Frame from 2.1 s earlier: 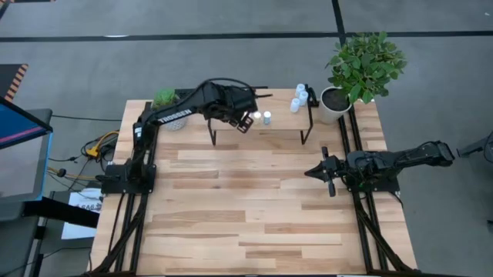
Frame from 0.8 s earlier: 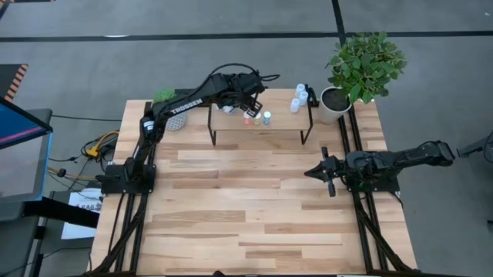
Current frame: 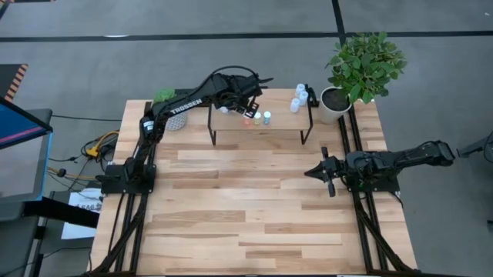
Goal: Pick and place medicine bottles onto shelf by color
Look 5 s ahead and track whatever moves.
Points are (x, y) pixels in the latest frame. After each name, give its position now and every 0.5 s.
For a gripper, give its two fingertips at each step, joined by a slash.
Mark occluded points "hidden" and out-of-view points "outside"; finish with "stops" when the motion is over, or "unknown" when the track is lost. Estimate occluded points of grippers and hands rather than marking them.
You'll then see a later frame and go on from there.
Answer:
robot's left gripper: (233, 100)/(239, 103) (235, 104)/(242, 107) (234, 103)/(243, 108) (234, 97)/(244, 103) (239, 96)/(249, 102) (246, 104)/(249, 106) (248, 104)/(250, 106) (242, 103)/(244, 104) (246, 105)/(248, 106) (261, 96)/(263, 97) (253, 101)/(255, 102)

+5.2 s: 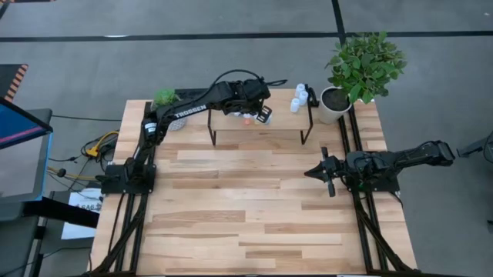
robot's left gripper: (253, 102)/(255, 103) (245, 104)/(247, 105) (242, 105)/(244, 106) (247, 102)/(249, 103) (244, 100)/(246, 101) (245, 105)/(246, 106) (239, 98)/(241, 99) (235, 114)/(236, 116) (238, 127)/(239, 129) (212, 130)/(213, 133) (200, 156)/(201, 158)
robot's right gripper: (305, 175)/(305, 173) (305, 175)/(305, 173) (305, 175)/(305, 173) (305, 175)/(305, 173) (305, 175)/(305, 173) (305, 175)/(305, 173) (305, 175)/(305, 173) (304, 172)/(304, 171) (311, 145)/(311, 144) (291, 114)/(291, 114) (257, 93)/(257, 93)

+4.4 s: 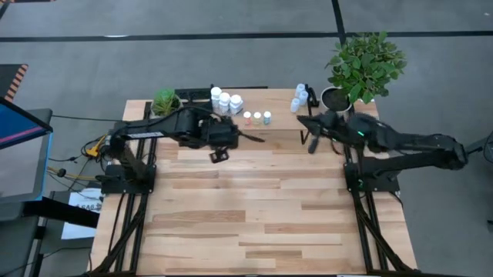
large white medicine bottle: (236, 105) (236, 105) (236, 105) (236, 105) (235, 106) (232, 110) (228, 112) stops
robot's left gripper: (222, 128)/(223, 130) (200, 152)/(202, 154) (203, 164)/(204, 166) (204, 163)/(205, 166) (204, 162)/(205, 164) (205, 162)/(205, 164) (205, 162)/(206, 164) (205, 162)/(205, 164) (206, 154)/(207, 156) stops
robot's right gripper: (299, 119)/(299, 118) (261, 97)/(261, 97) (247, 88)/(247, 88) (245, 92)/(246, 92) (243, 97)/(244, 97) (238, 105)/(238, 105) (233, 110)/(233, 110) (234, 87)/(234, 87) (239, 83)/(239, 83) (287, 129)/(287, 128) (305, 178)/(305, 178)

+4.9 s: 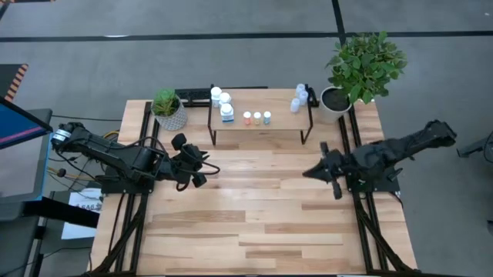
robot's left gripper: (208, 153)/(209, 155) (208, 153)/(209, 155) (209, 153)/(210, 155) (213, 150)/(215, 152) (219, 107)/(221, 109) (228, 82)/(230, 83) (241, 82)/(241, 84) (235, 80)/(236, 82) (235, 90)/(236, 92) (229, 96)/(230, 98) (233, 93)/(234, 95)

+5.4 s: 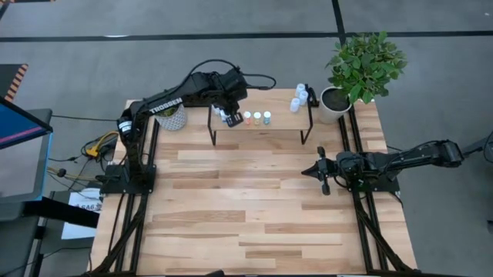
robot's left gripper: (234, 103)/(235, 105) (230, 109)/(231, 111) (231, 107)/(232, 109) (217, 106)/(218, 108) (207, 131)/(208, 134) (197, 144)/(198, 146) (191, 150)/(192, 152) stops

